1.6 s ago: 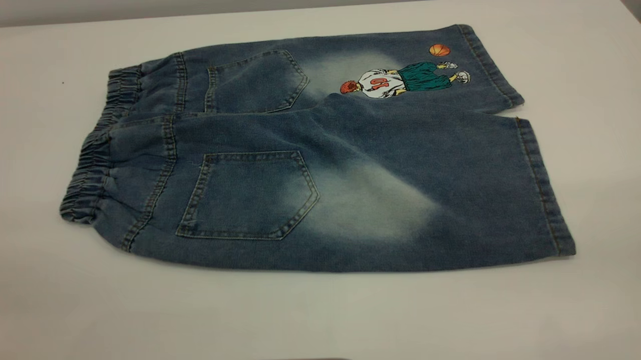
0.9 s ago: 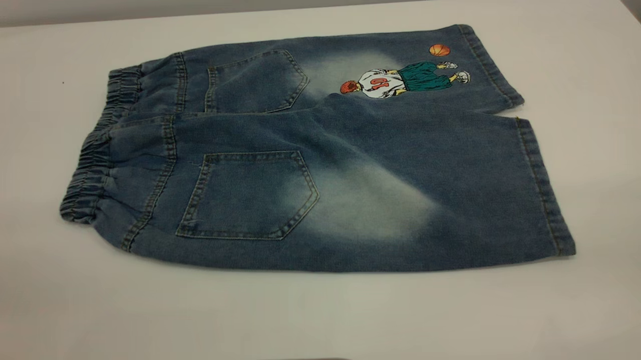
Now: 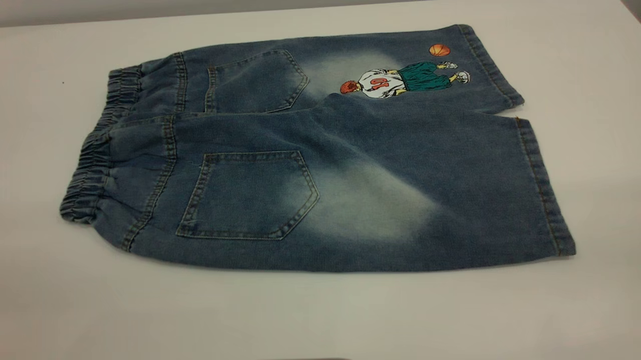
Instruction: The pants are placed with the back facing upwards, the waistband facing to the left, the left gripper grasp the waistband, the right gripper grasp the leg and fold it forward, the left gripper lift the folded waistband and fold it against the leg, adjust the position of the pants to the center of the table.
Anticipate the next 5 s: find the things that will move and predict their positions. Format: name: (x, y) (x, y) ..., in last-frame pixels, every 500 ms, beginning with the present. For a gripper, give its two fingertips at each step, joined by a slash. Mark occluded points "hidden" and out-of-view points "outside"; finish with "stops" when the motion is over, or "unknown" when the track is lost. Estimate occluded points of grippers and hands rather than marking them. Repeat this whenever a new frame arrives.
robot's left gripper: outside outside outside outside outside/(2, 82) (22, 160)/(74, 155) (58, 208)/(103, 206) (74, 217)/(108, 215) (94, 195)/(101, 194) (84, 156)/(90, 155) (83, 156)/(90, 155)
robot's right gripper: outside outside outside outside outside outside outside outside outside (567, 86)/(615, 71) (510, 238)/(545, 199)

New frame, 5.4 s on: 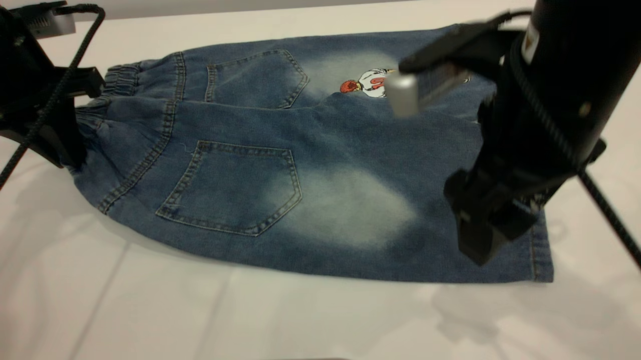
blue denim pants: (320, 160) (320, 160) (320, 160) (320, 160) (320, 159) (317, 154) (305, 133) (299, 107) (312, 79) (304, 62) (297, 64)
robot's left gripper: (83, 156)/(90, 155) (83, 156)/(90, 155) (83, 156)/(90, 155) (83, 156)/(90, 155) (85, 155)/(91, 154) (87, 155)/(93, 154) (96, 105)/(102, 103) (125, 69)/(131, 66) (136, 25)/(140, 20) outside (112, 32)/(113, 26)
robot's right gripper: (477, 250)/(515, 216) (499, 277)/(537, 245) (508, 294)/(545, 265) (512, 284)/(551, 257) (515, 288)/(551, 262) (530, 276)/(533, 274) (488, 154)/(491, 153) (453, 59)/(456, 58) (537, 49)/(540, 49) (513, 44)/(516, 44) (495, 15)/(498, 15)

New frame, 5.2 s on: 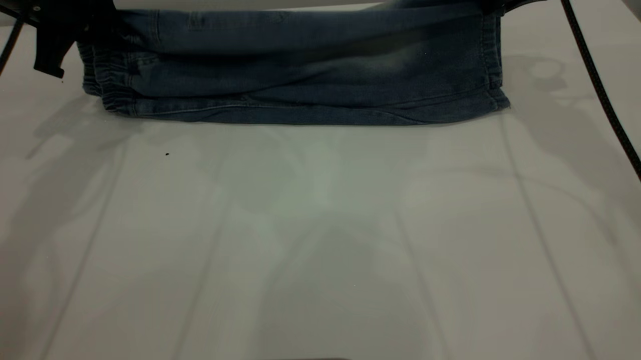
robot's left gripper: (108, 36)/(109, 30) (104, 28)/(106, 22) (102, 40)/(114, 9) outside (113, 1)/outside (27, 7)/(70, 5) (55, 32)/(94, 31) (93, 59)/(128, 53) (107, 69)/(132, 64) (121, 54)/(126, 54) outside
robot's right gripper: (492, 14)/(494, 14) (489, 16)/(494, 16) (476, 18)/(506, 18) (468, 2)/(500, 1) outside outside (339, 1)/outside outside outside (265, 42)/(293, 41) (250, 86)/(274, 85)

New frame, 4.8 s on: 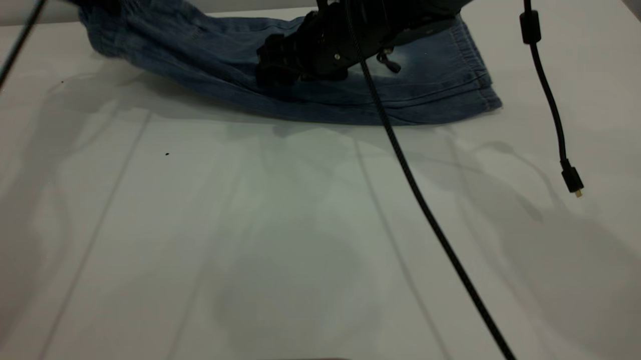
blue denim pants: (295, 62) (299, 69) (302, 76) (310, 78) (341, 82) (358, 86) (367, 90) (369, 88) (368, 90) (362, 103) (338, 123)
robot's left gripper: (112, 0)/outside outside outside outside outside outside outside outside (375, 74)/(408, 88) (358, 96)/(376, 122) (335, 97)/(348, 124)
robot's right gripper: (263, 73)/(289, 72) (223, 117)/(246, 113) (232, 63)/(254, 54) (373, 65)/(393, 50) (427, 28)/(450, 16) outside outside outside outside outside outside

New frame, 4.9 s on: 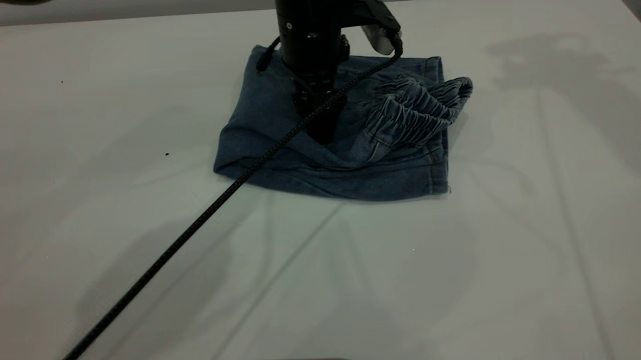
robot's left gripper: (337, 109)/(348, 136) outside outside outside outside outside outside outside outside outside outside

